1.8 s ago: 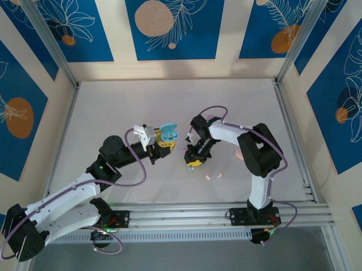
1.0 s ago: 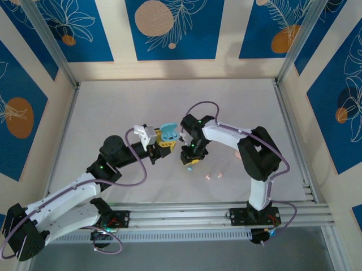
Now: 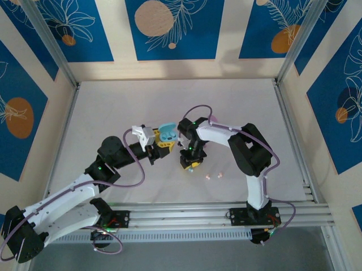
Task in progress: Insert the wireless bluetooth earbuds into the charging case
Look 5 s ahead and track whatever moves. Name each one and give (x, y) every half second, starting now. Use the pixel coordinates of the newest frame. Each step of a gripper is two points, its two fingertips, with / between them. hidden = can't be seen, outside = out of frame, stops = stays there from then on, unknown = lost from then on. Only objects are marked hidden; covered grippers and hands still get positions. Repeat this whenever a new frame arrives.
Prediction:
blue charging case: (168, 133) (168, 133) (168, 133) (167, 133) (170, 133) (178, 134) (186, 135) stops
blue earbud: (191, 169) (189, 162) (187, 155) (185, 148) (192, 137) (189, 137) (186, 137) stops
robot's left gripper: (170, 134)/(174, 141) (170, 134)/(174, 141) (170, 134)/(174, 141) (170, 134)/(174, 142) (172, 135)/(176, 142) (185, 137)/(188, 144) (188, 134)/(193, 141) stops
robot's right gripper: (186, 168)/(192, 167) (188, 168)/(194, 167) (189, 169)/(192, 168) (182, 146)/(184, 147) (192, 133)/(192, 134) (191, 131)/(191, 132) (184, 134)/(185, 134) (183, 135)/(185, 135) (183, 135)/(186, 135) stops

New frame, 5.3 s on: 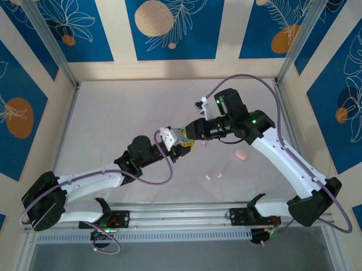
blue charging case: (188, 134) (188, 134) (188, 133) (191, 136) (192, 137) (192, 136) (193, 135) (193, 134) (186, 132) (179, 131) (178, 131)
robot's left gripper: (190, 134)/(194, 141) (190, 133)/(194, 140) (190, 133)/(194, 140) (193, 137)/(196, 145) (194, 135)/(198, 142) (196, 135)/(199, 143) (196, 134)/(199, 144) (190, 131)/(198, 146) (162, 126)/(176, 139) (151, 129)/(166, 140) (151, 130)/(166, 140)
robot's right gripper: (184, 134)/(189, 134) (185, 134)/(190, 133) (188, 131)/(191, 130) (199, 118)/(204, 119) (192, 130)/(197, 132) (192, 136)/(194, 138) (193, 135)/(194, 137) (194, 132)/(195, 134) (192, 130)/(195, 133) (177, 127)/(180, 130) (176, 127)/(182, 131)

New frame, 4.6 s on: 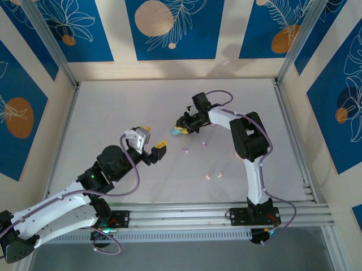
purple charging case: (212, 120) (212, 120) (212, 120) (212, 120) (212, 121) (210, 122) (210, 122) (209, 120) (202, 119) (192, 133) (191, 133)
robot's left gripper: (151, 129)/(166, 140) (152, 130)/(167, 141) (153, 130)/(168, 142) (162, 131)/(179, 146) (162, 134)/(179, 148) (162, 133)/(179, 148) (162, 133)/(179, 148) (161, 133)/(178, 146) (154, 125)/(170, 130) (174, 126)/(184, 131) (183, 130)/(190, 134)
robot's right gripper: (176, 128)/(180, 130) (178, 127)/(184, 131) (193, 117)/(201, 121) (212, 108)/(221, 111) (207, 114)/(215, 117) (204, 119)/(213, 121) (205, 123)/(213, 122) (205, 124)/(211, 123) (196, 121)/(202, 116) (188, 137)/(191, 129) (187, 137)/(190, 128)

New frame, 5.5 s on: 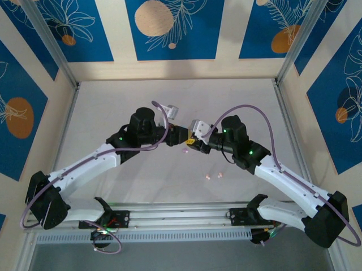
purple charging case: (191, 134) (189, 135) (192, 134) (192, 133) (192, 133) (192, 135) (187, 140) stops
robot's left gripper: (188, 131)/(192, 133) (187, 131)/(189, 132) (188, 129)/(189, 129) (188, 130)/(190, 129) (188, 130)/(190, 129) (187, 129)/(192, 129) (185, 131)/(189, 141) (185, 139)/(187, 148) (186, 140)/(188, 149) stops
robot's right gripper: (185, 139)/(188, 130) (186, 141)/(191, 129) (189, 138)/(193, 127) (190, 138)/(194, 128) (192, 139)/(195, 129) (192, 142)/(194, 134) (190, 146)/(190, 139) (190, 148)/(190, 141) (190, 148)/(189, 141) (190, 150)/(189, 142) (192, 148)/(192, 139)

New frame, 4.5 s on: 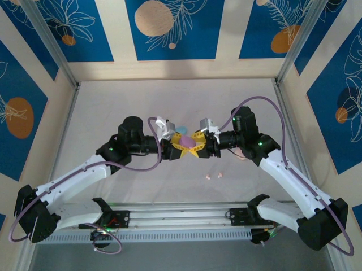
purple charging case: (187, 142) (188, 141) (188, 145) (185, 138) (181, 132) (176, 127) (172, 126) stops
purple earbud: (186, 151) (186, 151) hidden hidden hidden (186, 151) (186, 151) (186, 151) (185, 152) (186, 157) (186, 160)
robot's left gripper: (187, 143)/(188, 149) (187, 141)/(188, 148) (188, 147)/(189, 154) (186, 143)/(187, 149) (182, 135)/(184, 141) (177, 131)/(181, 136) (172, 129)/(175, 135) stops
robot's right gripper: (190, 150)/(189, 142) (192, 148)/(192, 139) (192, 139)/(193, 130) (194, 133)/(197, 124) (207, 117)/(214, 113) (203, 139)/(208, 141) (185, 141)/(192, 141) (182, 145)/(188, 145) (179, 148)/(185, 148) (181, 153)/(186, 153) (182, 157)/(187, 157)

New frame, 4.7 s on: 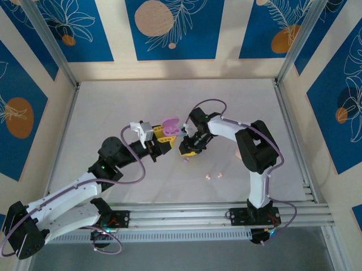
purple earbud: (186, 160) (186, 160) (185, 160) (186, 161) (186, 161) (186, 161) (186, 161) (186, 160) (186, 150) (190, 137) (191, 135)
robot's right gripper: (181, 155)/(186, 155) (182, 152)/(187, 152) (178, 153)/(184, 152) (183, 160)/(189, 159) (186, 160)/(193, 159) (182, 158)/(188, 155) (182, 160)/(187, 158) (184, 160)/(187, 159) (184, 145)/(186, 145) (188, 131)/(189, 133) (191, 128)/(191, 130)

